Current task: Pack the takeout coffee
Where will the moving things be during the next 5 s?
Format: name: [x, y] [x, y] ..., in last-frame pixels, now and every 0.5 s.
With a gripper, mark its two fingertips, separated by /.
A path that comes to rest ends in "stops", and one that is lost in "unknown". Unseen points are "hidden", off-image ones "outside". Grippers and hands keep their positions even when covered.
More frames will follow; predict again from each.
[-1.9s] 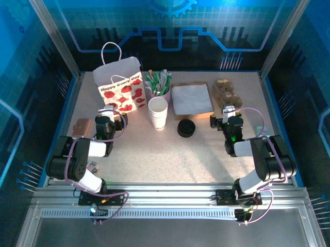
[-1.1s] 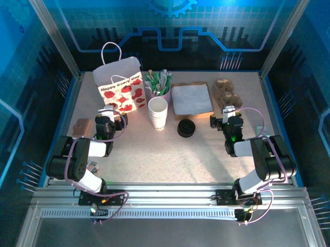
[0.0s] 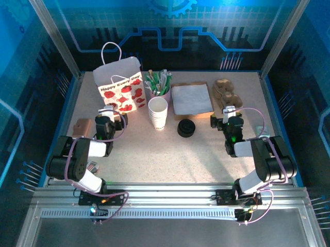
robot's left gripper: [105, 115]/[122, 114] [100, 104]/[118, 100] [104, 103]/[116, 93] [112, 104]/[128, 99] [114, 106]/[132, 103] [133, 106]/[148, 105] [141, 108]/[151, 108] [144, 106]/[152, 105] [145, 106]/[151, 106] stops
robot's right gripper: [215, 115]/[233, 113] [214, 106]/[235, 106] [206, 100]/[225, 100] [179, 118]/[197, 111] [169, 115]/[186, 106] [177, 117]/[194, 108] [187, 124]/[205, 113] [189, 129]/[207, 117] [190, 131]/[207, 118] stops

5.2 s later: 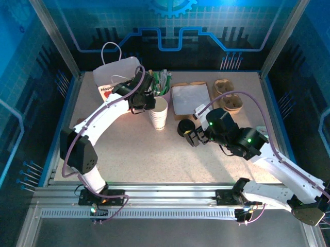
white paper cup: [158, 109] [159, 109] [159, 109] [160, 106] [161, 103] [161, 98] [159, 91] [155, 99] [154, 130] [160, 143] [163, 145]
robot's left gripper: [148, 105]/[151, 105] [149, 104]/[150, 104] [149, 105]/[151, 105] [150, 104]/[150, 104] [151, 101]/[151, 101] [150, 96]/[150, 96] [148, 87]/[149, 87] [142, 89]/[142, 89] [143, 130]/[144, 130] [151, 135]/[151, 135] [154, 141]/[154, 141]
robot's right gripper: [188, 132]/[206, 119] [188, 133]/[206, 120] [188, 133]/[205, 120] [188, 134]/[205, 121] [187, 135]/[204, 121] [187, 135]/[203, 121] [186, 135]/[203, 121] [187, 133]/[204, 121] [185, 133]/[201, 126] [183, 133]/[199, 129] [180, 129]/[195, 126]

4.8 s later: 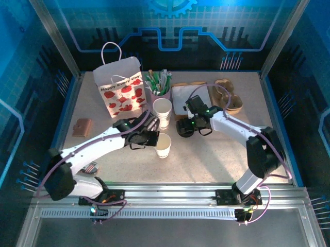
black cup lid: [186, 127] [186, 127] [186, 127] [186, 127] [187, 127] [187, 127] [184, 129] [178, 132] stops
stack of black lids: [186, 130] [186, 130] [186, 130] [186, 130] [186, 130] [186, 130] [183, 131] [178, 134] stops
robot's left gripper: [153, 139]/[154, 139] [154, 140]/[155, 140] [151, 139]/[158, 141] [141, 121]/[158, 125] [116, 112]/[136, 114] [121, 115]/[140, 118] [145, 111]/[162, 110] [165, 111]/[182, 104] [147, 100]/[165, 95] [117, 105]/[136, 100] [110, 107]/[130, 104]
robot's right gripper: [180, 128]/[195, 125] [180, 128]/[194, 125] [181, 128]/[194, 126] [181, 129]/[194, 127] [183, 128]/[194, 125] [184, 129]/[195, 126] [184, 130]/[195, 128] [186, 130]/[196, 129] [180, 135]/[193, 131] [175, 135]/[189, 129] [173, 137]/[186, 129]

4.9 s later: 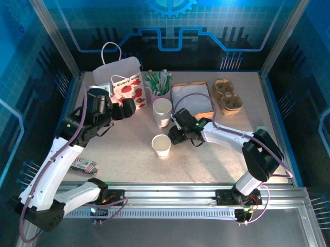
black cup lid: [178, 134] [174, 134] [175, 134] [179, 132] [183, 131] [186, 130] [185, 130] [186, 129] [189, 127] stops
stack of black lids: [178, 135] [176, 135] [177, 134] [181, 133] [184, 132] stops
robot's left gripper: [110, 107]/[131, 103] [104, 109]/[126, 105] [104, 112]/[125, 109] [104, 113]/[125, 110] [104, 113]/[125, 109] [104, 113]/[125, 109] [104, 113]/[125, 110] [116, 115]/[135, 111] [147, 109]/[165, 105] [174, 108]/[190, 100] [184, 114]/[199, 104]
robot's right gripper: [173, 137]/[186, 129] [168, 137]/[181, 128] [170, 136]/[183, 127] [176, 134]/[189, 126] [181, 129]/[195, 124] [183, 132]/[197, 128] [183, 133]/[195, 129] [184, 133]/[194, 130] [188, 129]/[198, 128] [191, 129]/[201, 129] [191, 129]/[200, 129]

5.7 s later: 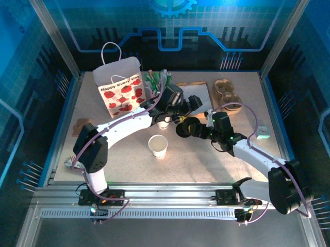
black cup lid: [191, 126] [191, 126] [192, 127] [192, 126] [194, 126] [177, 126] [162, 138] [159, 140] [157, 142] stops
robot's left gripper: [186, 116]/[200, 106] [187, 120]/[200, 109] [186, 123]/[199, 112] [184, 121]/[198, 111] [174, 92]/[190, 84] [111, 95]/[133, 94] [93, 106]/[116, 104] stops
robot's right gripper: [191, 128]/[200, 128] [191, 128]/[200, 128] [192, 129]/[200, 130] [191, 128]/[200, 129] [192, 128]/[201, 128] [177, 130]/[186, 125] [163, 143]/[171, 135] [157, 146]/[165, 136] stops

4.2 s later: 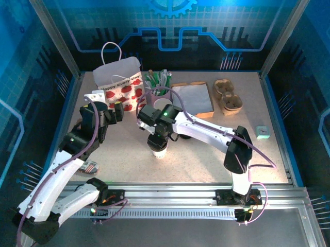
white paper cup: [158, 146] [158, 146] [158, 146] [158, 146] [159, 146] [159, 147] [159, 147] [160, 148] [163, 149] [186, 134] [225, 128]
black cup lid: [157, 142] [157, 142] [157, 143] [156, 142] [157, 143] [159, 144] [159, 144] [160, 145] [162, 146] [186, 132] [225, 126]
robot's right gripper: [156, 145]/[163, 135] [156, 148]/[163, 137] [157, 147]/[163, 137] [156, 147]/[163, 136] [156, 148]/[163, 137] [157, 149]/[164, 139] [158, 149]/[165, 139] [158, 149]/[165, 139] [161, 149]/[168, 139] [186, 136]/[196, 128] [221, 127]/[235, 125]

